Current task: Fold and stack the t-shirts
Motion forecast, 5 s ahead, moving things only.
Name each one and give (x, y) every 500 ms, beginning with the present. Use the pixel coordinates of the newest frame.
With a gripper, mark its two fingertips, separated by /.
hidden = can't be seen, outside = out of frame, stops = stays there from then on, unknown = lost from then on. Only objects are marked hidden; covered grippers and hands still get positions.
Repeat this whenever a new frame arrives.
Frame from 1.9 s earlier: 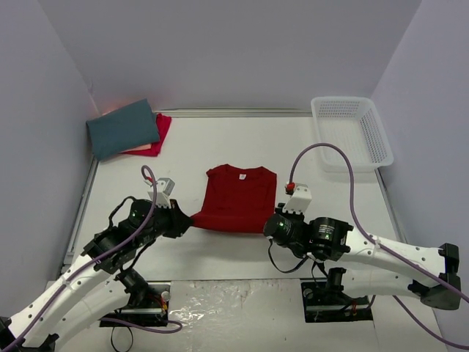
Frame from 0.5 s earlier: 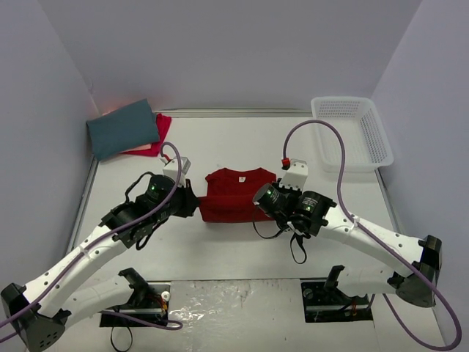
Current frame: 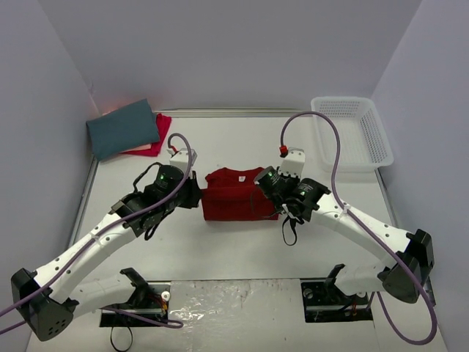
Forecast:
dark red t-shirt: (240, 195) (243, 194) (244, 192) (245, 191) (246, 189) (247, 187) (247, 185) (247, 182) stops
left gripper: (202, 191)/(202, 195) (206, 186)/(206, 190) (208, 180)/(208, 183) (209, 175)/(209, 178) (211, 171)/(211, 175) (212, 169)/(212, 173) (211, 168)/(211, 171) (208, 162)/(209, 168) (206, 153)/(208, 162) (191, 171)/(195, 181) (184, 185)/(188, 196)
right gripper: (271, 190)/(274, 191) (273, 181)/(276, 183) (274, 175)/(277, 176) (274, 171)/(277, 171) (273, 167)/(276, 168) (273, 164)/(276, 165) (271, 161)/(274, 162) (267, 155)/(275, 156) (265, 145)/(278, 147) (250, 168)/(262, 167) (241, 190)/(252, 187)

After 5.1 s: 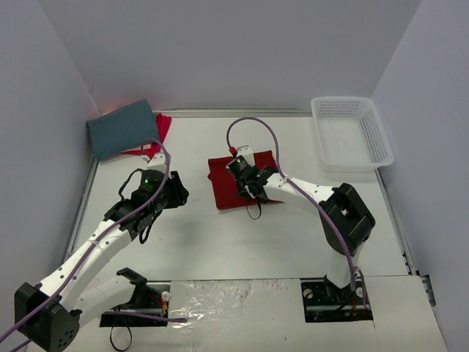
left gripper: (183, 186)/(188, 197) (185, 189)/(189, 200) (187, 190)/(191, 201) (184, 187)/(187, 199) (174, 191)/(169, 204) (163, 196)/(151, 210) (163, 195)/(150, 211) (160, 194)/(148, 211) stops
right gripper: (240, 193)/(251, 190) (237, 194)/(248, 192) (235, 194)/(247, 191) (228, 197)/(246, 187) (231, 201)/(237, 204) (234, 206)/(229, 220) (229, 209)/(224, 225) (229, 208)/(224, 223) (231, 205)/(226, 220) stops

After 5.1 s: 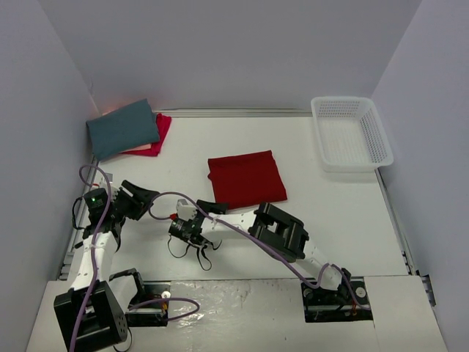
left gripper: (159, 193)/(147, 210) (159, 194)/(147, 210) (160, 193)/(147, 210) (162, 193)/(158, 206) (164, 192)/(162, 208) (174, 192)/(170, 210) (186, 189)/(178, 210) (195, 185)/(185, 208) (203, 182)/(193, 206) (209, 180)/(200, 203) (213, 177)/(204, 202)
right gripper: (228, 206)/(224, 219) (226, 208)/(224, 216) (226, 210)/(225, 213) (226, 206)/(225, 209) stops

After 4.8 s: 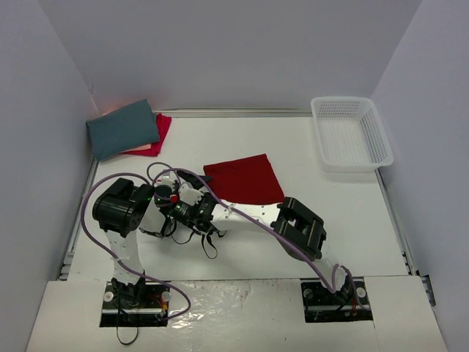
right gripper: (226, 204)/(224, 208) (228, 203)/(227, 207) (230, 202)/(229, 206) (231, 202)/(230, 206) (232, 201)/(231, 205) (234, 201)/(232, 205) (233, 203)/(231, 206) (232, 200)/(231, 204) (231, 193)/(230, 198) (229, 194)/(227, 200) (225, 194)/(223, 201)

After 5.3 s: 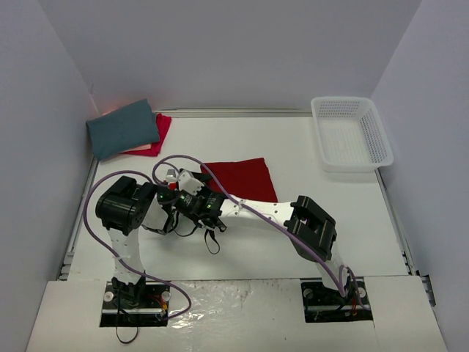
dark red t-shirt: (239, 183) (239, 184) (239, 185) (239, 186) (239, 186) (240, 187) (239, 187) (237, 187) (227, 176) (217, 165) (208, 151)
left gripper: (214, 176)/(207, 197) (218, 177)/(211, 197) (221, 180)/(215, 197) (223, 182)/(216, 196) (221, 187)/(218, 194) (220, 189)/(219, 194) (218, 188)/(217, 192) (215, 185)/(213, 189) (212, 170)/(210, 173) (207, 149)/(204, 152) (203, 133)/(200, 136)
right gripper: (224, 194)/(222, 202) (224, 194)/(222, 204) (225, 195)/(222, 206) (225, 195)/(221, 208) (222, 191)/(216, 211) (225, 181)/(209, 216) (240, 173)/(218, 212) (258, 165)/(232, 206) (271, 158)/(243, 197) stops

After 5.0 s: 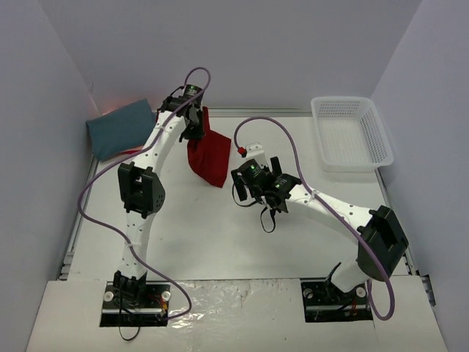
dark red t-shirt: (209, 152) (195, 133) (169, 112) (165, 100) (160, 102) (154, 104) (148, 107) (142, 110) (137, 115) (132, 124) (130, 127)
left gripper: (204, 134)/(201, 137) (192, 120)/(189, 123) (171, 103)/(169, 107) (163, 92)/(161, 95) (157, 94)/(154, 97) (150, 96)/(148, 99) (143, 98)/(141, 102) (131, 102)/(129, 106) (122, 111)/(120, 114) (114, 108)/(99, 117) (112, 103)/(95, 109)
right gripper: (274, 158)/(243, 199) (272, 161)/(242, 202) (266, 165)/(239, 207) (264, 167)/(237, 209) (257, 170)/(232, 212) (251, 173)/(226, 214) (245, 176)/(220, 216) (237, 174)/(213, 214) (230, 173)/(207, 213) (220, 174)/(197, 215) (215, 175)/(193, 216)

